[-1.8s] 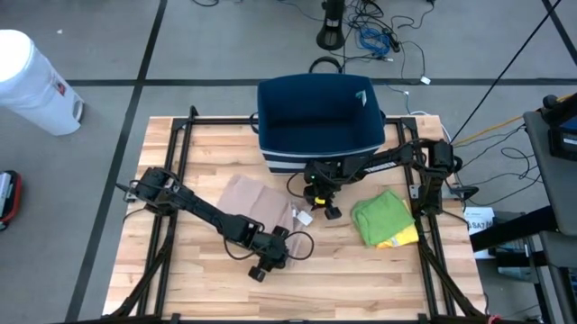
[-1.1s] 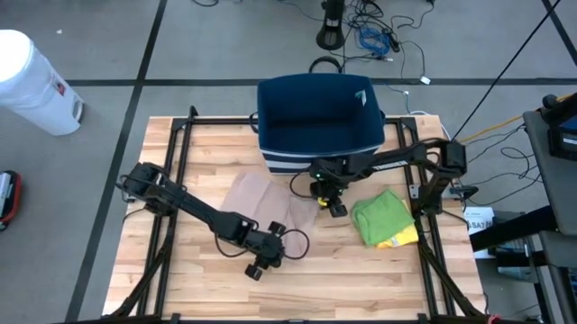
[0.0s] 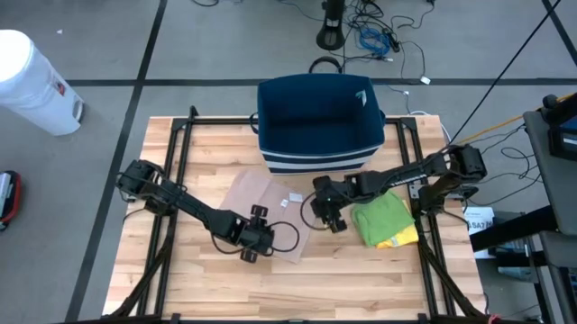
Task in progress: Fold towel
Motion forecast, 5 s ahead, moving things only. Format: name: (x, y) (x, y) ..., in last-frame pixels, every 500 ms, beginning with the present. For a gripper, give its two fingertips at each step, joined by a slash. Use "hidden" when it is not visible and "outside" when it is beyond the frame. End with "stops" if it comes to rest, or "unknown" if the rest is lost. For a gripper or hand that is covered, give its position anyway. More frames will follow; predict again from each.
pink towel: (267, 214) (269, 211) (270, 208) (270, 208) (270, 208) (271, 208) (271, 210) (271, 211) (272, 214) (275, 221) (281, 230)
robot's left gripper: (268, 229)/(265, 238) (271, 220)/(269, 230) (270, 224)/(269, 234) (270, 228)/(268, 238) (270, 228)/(268, 238) (270, 228)/(268, 238) (269, 229)/(267, 239) (269, 232)/(266, 242) (266, 235)/(264, 246) (264, 233)/(263, 243) (254, 221)/(255, 232)
robot's right gripper: (316, 217)/(314, 209) (318, 210)/(316, 203) (314, 206)/(312, 199) (316, 206)/(314, 202) (319, 205)/(319, 205) (323, 207)/(323, 207) (320, 209)/(318, 200) (312, 213)/(310, 206) (315, 216)/(313, 210) (321, 230)/(320, 223) (327, 248)/(325, 242)

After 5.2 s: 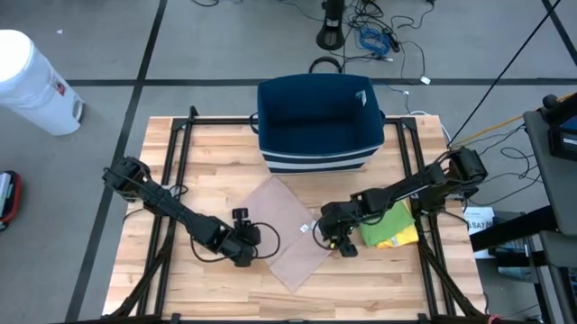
pink towel: (283, 234) (283, 234) (283, 234) (282, 233) (282, 233) (283, 232) (286, 237) (292, 244) (295, 248) (301, 256) (306, 259)
robot's left gripper: (257, 229)/(257, 239) (253, 229)/(255, 239) (255, 231)/(256, 238) (255, 232)/(255, 233) (254, 234)/(254, 234) (254, 234)/(254, 234) (255, 237)/(255, 237) (265, 247)/(265, 248) (270, 253)/(269, 254) (277, 266)/(276, 266) (281, 267)/(281, 267)
robot's right gripper: (327, 249)/(324, 242) (316, 225)/(313, 218) (310, 206)/(307, 199) (301, 207)/(297, 200) (292, 204)/(288, 199) (293, 201)/(292, 199) (295, 201)/(295, 201) (305, 209)/(305, 209) (311, 217)/(311, 217) (318, 232)/(318, 232) (324, 235)/(324, 235)

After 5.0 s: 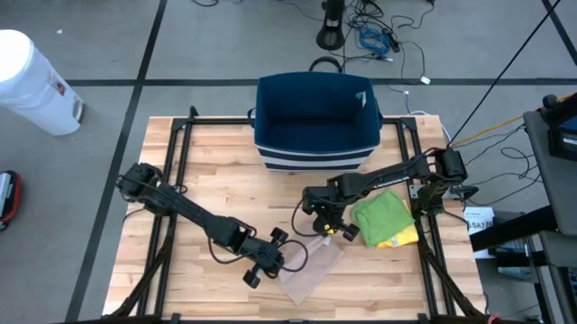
pink towel: (306, 259) (307, 259) (308, 259) (308, 259) (307, 260) (307, 262) (300, 265) (287, 236) (288, 221) (288, 215) (289, 209)
robot's left gripper: (281, 267)/(281, 267) (288, 267)/(288, 267) (290, 275)/(290, 275) (293, 277)/(292, 278) (299, 274)/(293, 283) (292, 271)/(286, 280) (291, 265)/(285, 273) (277, 237)/(273, 244) (276, 225)/(273, 233) (284, 227)/(281, 236) (283, 230)/(280, 239)
robot's right gripper: (324, 235)/(324, 235) (329, 243)/(328, 242) (338, 248)/(331, 242) (337, 248)/(331, 242) (332, 244)/(326, 238) (322, 259)/(315, 253) (318, 264)/(311, 259) (303, 227)/(298, 221) (305, 213)/(301, 205) (313, 201)/(310, 194) (310, 198)/(307, 190)

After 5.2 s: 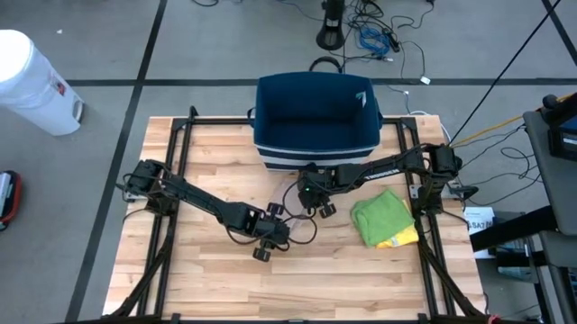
pink towel: (289, 206) (289, 206) (292, 215) (294, 227) (295, 228) (294, 229) stops
robot's left gripper: (283, 230)/(280, 239) (283, 231)/(280, 239) (281, 233)/(278, 242) (280, 232)/(277, 241) (282, 235)/(279, 244) (282, 236)/(279, 245) (282, 242)/(279, 251) stops
robot's right gripper: (310, 197)/(307, 190) (309, 193)/(309, 192) (311, 207)/(311, 207) (318, 236)/(318, 235) (320, 239)/(315, 230) (317, 241)/(310, 228) (317, 241)/(311, 229) (315, 234)/(315, 234) (320, 243)/(317, 238) (321, 239)/(316, 228) (323, 241)/(317, 228)

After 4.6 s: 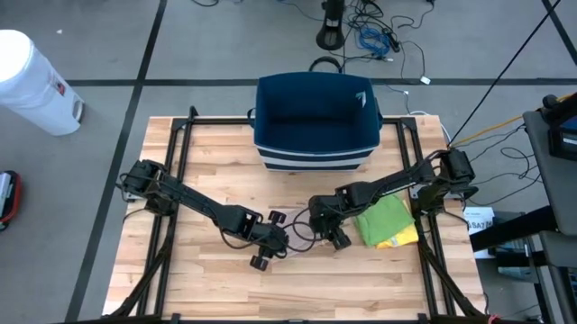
pink towel: (294, 232) (294, 233) (292, 239) (291, 245) (290, 247) (290, 247) (290, 246) (292, 236) (293, 233) stops
robot's left gripper: (284, 242)/(280, 251) (284, 242)/(281, 251) (284, 243)/(281, 252) (284, 242)/(280, 251) (284, 243)/(280, 252) (282, 256)/(277, 264) (279, 252)/(274, 260) (275, 233)/(270, 240) (274, 225)/(267, 230) (285, 237)/(279, 243) (290, 234)/(284, 241)
robot's right gripper: (322, 240)/(317, 229) (322, 242)/(316, 228) (322, 237)/(321, 236) (313, 244)/(312, 241) (315, 246)/(310, 237) (310, 239)/(305, 231) (316, 245)/(313, 237) (320, 258)/(316, 250) (321, 255)/(317, 247) (358, 238)/(355, 229) (381, 245)/(377, 232)

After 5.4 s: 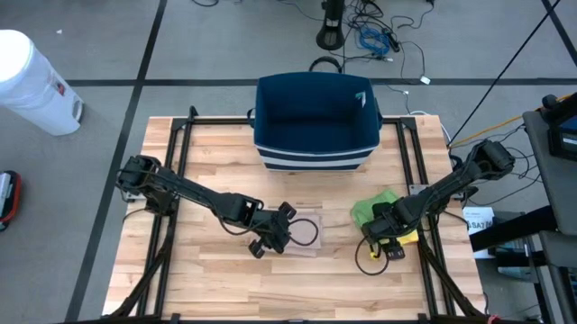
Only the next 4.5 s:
green towel: (381, 217) (372, 219) (360, 221) (334, 217) (320, 207) (306, 198) (294, 202) (286, 211) (285, 221) (285, 223)
yellow towel: (391, 225) (383, 228) (372, 230) (349, 225) (334, 215) (319, 205) (307, 208) (300, 216) (297, 224) (295, 227)
robot's left gripper: (291, 232)/(285, 240) (291, 232)/(285, 240) (288, 232)/(283, 240) (280, 233)/(275, 240) (272, 234)/(266, 242) (270, 233)/(265, 241) (263, 238)/(258, 246) stops
robot's right gripper: (385, 248)/(380, 232) (378, 236)/(377, 233) (362, 238)/(362, 238) (339, 223)/(339, 223) (326, 194)/(326, 194) (310, 200)/(309, 200) (297, 201)/(297, 201) (288, 213)/(288, 213) (288, 236)/(283, 226) (305, 241)/(299, 228)

